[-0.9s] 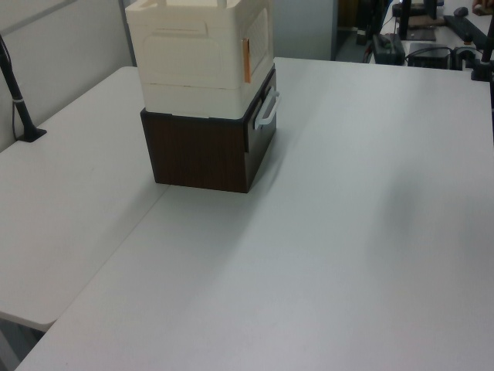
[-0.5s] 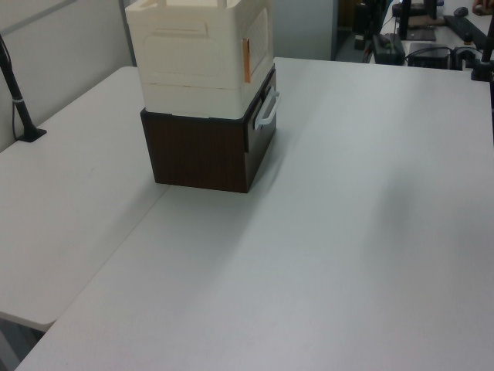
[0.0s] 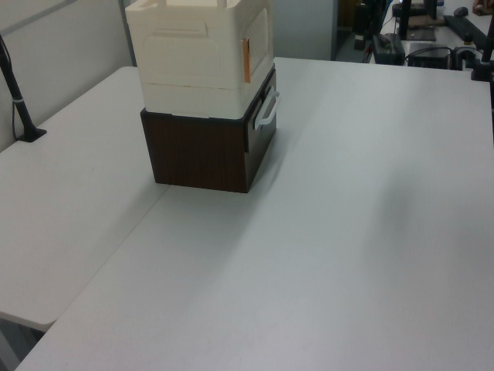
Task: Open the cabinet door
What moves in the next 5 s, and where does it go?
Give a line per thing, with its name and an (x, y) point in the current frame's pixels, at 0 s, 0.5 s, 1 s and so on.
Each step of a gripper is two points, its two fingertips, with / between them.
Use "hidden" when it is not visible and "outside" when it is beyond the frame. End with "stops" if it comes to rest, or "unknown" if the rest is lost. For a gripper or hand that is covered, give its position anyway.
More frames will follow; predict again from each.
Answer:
gripper: (373, 34)/(360, 49) (358, 39)/(346, 53) (323, 30)/(311, 43) (275, 27)/(266, 34) (266, 35)/(258, 41) (254, 40)/(247, 45) (250, 45)/(245, 50) (245, 45)/(240, 49) (244, 46)/(241, 48) (246, 45)/(243, 47) (255, 48)/(252, 51)

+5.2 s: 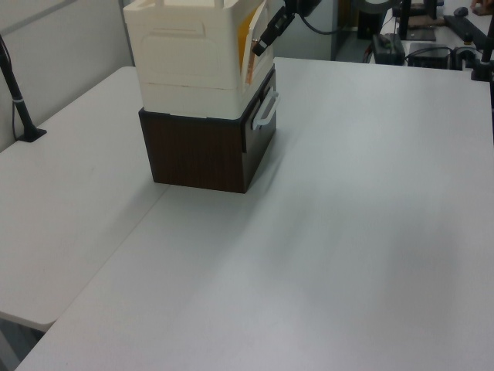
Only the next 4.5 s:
cream cabinet door with orange handle: (258, 43) (265, 43) (287, 39) (310, 34) (318, 30) stops
gripper: (259, 50)/(256, 53) (272, 52)/(270, 56) (311, 38)/(308, 52) (357, 20)/(355, 33) (379, 1)/(373, 14) outside outside/(382, 11) (374, 34)/(369, 46) (372, 40)/(367, 52) unknown

